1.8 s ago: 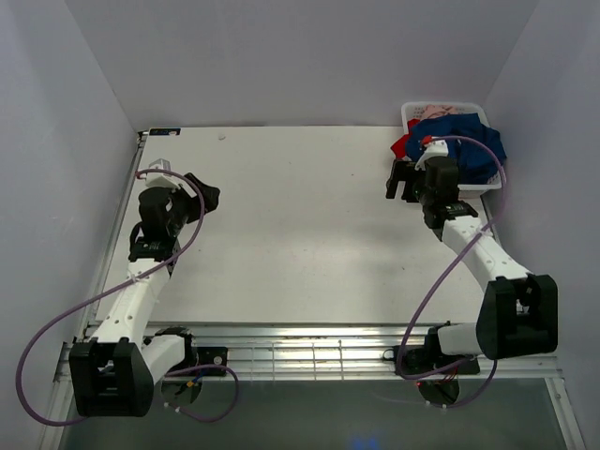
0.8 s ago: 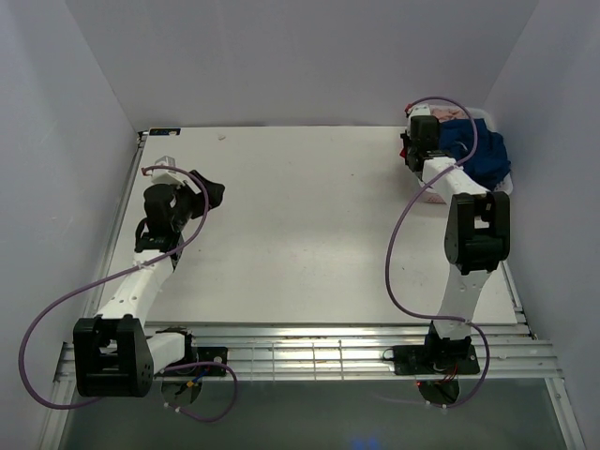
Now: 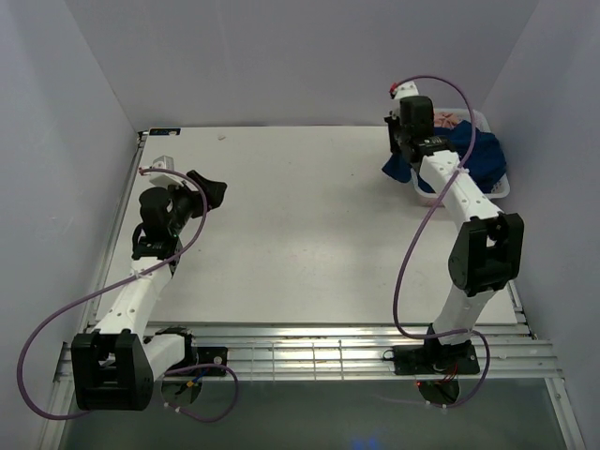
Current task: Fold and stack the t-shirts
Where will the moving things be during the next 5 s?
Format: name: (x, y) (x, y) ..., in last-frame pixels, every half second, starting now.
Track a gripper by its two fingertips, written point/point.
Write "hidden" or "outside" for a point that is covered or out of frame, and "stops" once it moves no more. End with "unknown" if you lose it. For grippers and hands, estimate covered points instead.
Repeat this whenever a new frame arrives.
navy blue t-shirt: (451, 157) (332, 167) (290, 195) (317, 221) stops
robot's left gripper: (203, 192)/(224, 183) (201, 198)/(222, 188) (195, 201)/(217, 189) (205, 214)/(226, 203) (209, 214)/(230, 203) (208, 216)/(230, 206) (207, 221)/(229, 210) stops
robot's right gripper: (395, 138)/(397, 137) (313, 81)/(314, 80) (365, 196)/(366, 196) (355, 197)/(383, 192) (311, 233)/(323, 227) (294, 241)/(307, 233) (294, 241)/(299, 238) (296, 232)/(298, 230) (296, 228)/(299, 227) (295, 230)/(299, 228) (294, 236)/(299, 233)

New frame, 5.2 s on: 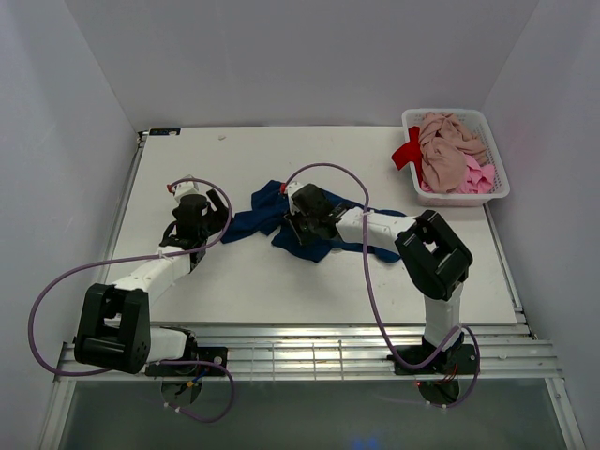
navy blue t-shirt: (317, 221) (317, 220) (323, 219) (336, 219) (337, 226) (337, 227) (337, 227) (336, 226) (338, 212) (322, 214) (334, 244)
robot's left gripper: (204, 221)/(228, 209) (205, 221)/(228, 209) (207, 219)/(230, 208) (210, 222)/(233, 210) (258, 232)/(277, 228) (266, 255)/(284, 252) (271, 264)/(281, 262) (269, 256)/(269, 256) (245, 160)/(245, 160) (202, 155)/(202, 155) (168, 174)/(168, 174)
robot's right gripper: (296, 238)/(299, 235) (318, 208)/(319, 207) (384, 186)/(385, 186) (436, 161)/(437, 160) (434, 168)/(435, 168) (427, 173)/(428, 173) (429, 178)/(430, 178) (423, 186)/(424, 186) (442, 133)/(443, 133) (474, 131)/(476, 131) (515, 149)/(517, 149)

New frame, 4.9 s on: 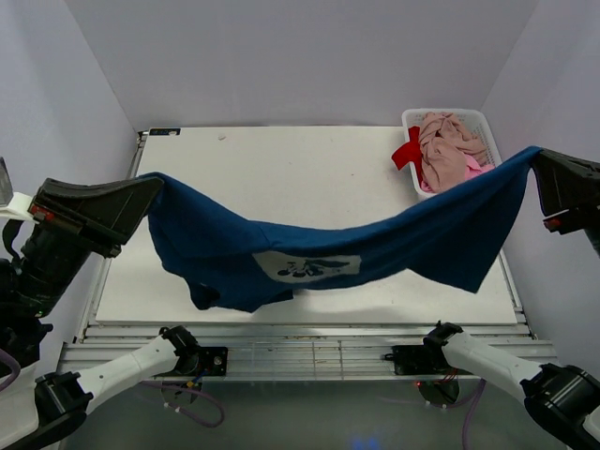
navy blue t-shirt: (337, 239) (324, 258) (300, 176) (300, 148) (300, 191) (301, 212) (302, 216) (302, 217) (296, 219) (291, 221) (290, 222)
robot's left gripper: (160, 172)/(160, 172) (241, 138)/(241, 138) (226, 75)/(226, 75) (212, 101)/(212, 101) (226, 235)/(226, 235) (224, 265)/(236, 261) (238, 224)/(238, 224) (244, 207)/(244, 207) (232, 217)/(232, 217) (222, 227)/(222, 227) (227, 156)/(246, 149)
robot's right gripper: (529, 145)/(530, 145) (426, 140)/(427, 139) (404, 76)/(405, 76) (414, 87)/(415, 87) (393, 214)/(394, 214) (396, 247)/(421, 241) (377, 222)/(389, 219) (370, 226)/(370, 226) (371, 226)/(372, 226) (373, 215)/(381, 214) (366, 192)/(387, 189)

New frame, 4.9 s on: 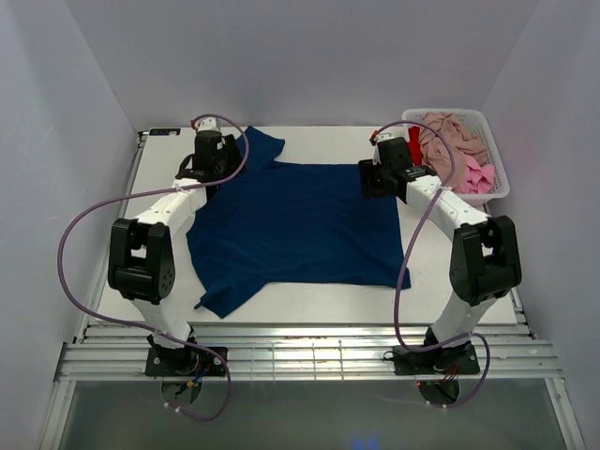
robot's left gripper: (225, 168)/(244, 161) (242, 128)/(257, 126) (232, 117)/(250, 117) (230, 127)/(249, 126) (232, 135)/(250, 133) (234, 137)/(250, 135) (239, 138)/(245, 137) (236, 137)/(252, 135) (238, 134)/(254, 131) (241, 133)/(256, 131) (242, 137)/(257, 135)
robot's right gripper: (363, 192)/(384, 190) (376, 171)/(394, 171) (372, 166)/(389, 165) (377, 167)/(394, 165) (380, 166)/(399, 165) (381, 166)/(400, 165) (392, 167)/(393, 167) stops

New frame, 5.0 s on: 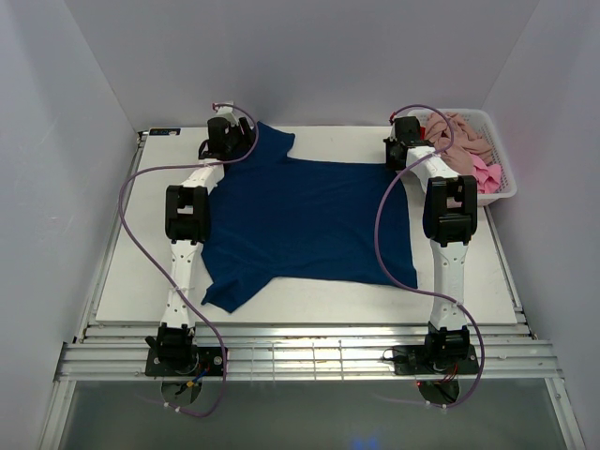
navy blue t-shirt: (298, 218) (298, 218) (298, 218) (298, 218) (297, 219) (296, 219) (296, 223) (297, 229) (298, 234) (299, 235) (303, 230)
robot's left gripper: (242, 138)/(257, 136) (242, 140)/(258, 138) (245, 140)/(253, 139) (247, 144)/(247, 144) (244, 148)/(244, 148) (238, 120)/(238, 120) (239, 157)/(239, 157) (228, 150)/(228, 150) (225, 175)/(225, 175) stops
robot's right gripper: (391, 168)/(392, 168) (391, 168)/(392, 168) (391, 168)/(392, 168) (391, 169)/(392, 169) (392, 176)/(393, 176) (392, 181)/(392, 181) (393, 178)/(394, 178) (392, 190)/(393, 189) (394, 204)/(395, 204) (393, 185)/(393, 185) (392, 166)/(393, 166)

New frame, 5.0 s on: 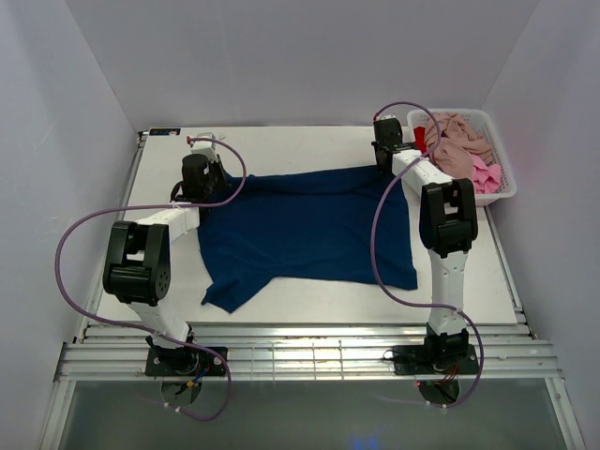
robot's left gripper: (223, 171)/(223, 171) (223, 171)/(223, 171) (222, 177)/(222, 177) (222, 190)/(222, 190) (218, 190)/(229, 188) (234, 195)/(234, 195) (235, 190)/(235, 190) (231, 196)/(231, 196) (230, 173)/(243, 172) (236, 182)/(250, 182) (241, 180)/(254, 180)
robot's right gripper: (392, 166)/(393, 166) (393, 160)/(394, 160) (398, 184)/(398, 184) (396, 202)/(399, 201) (398, 197)/(412, 195) (396, 199)/(396, 198) (392, 204)/(393, 204) (384, 223)/(385, 222) (370, 205)/(374, 204) (369, 215)/(376, 214) (367, 216)/(373, 215)

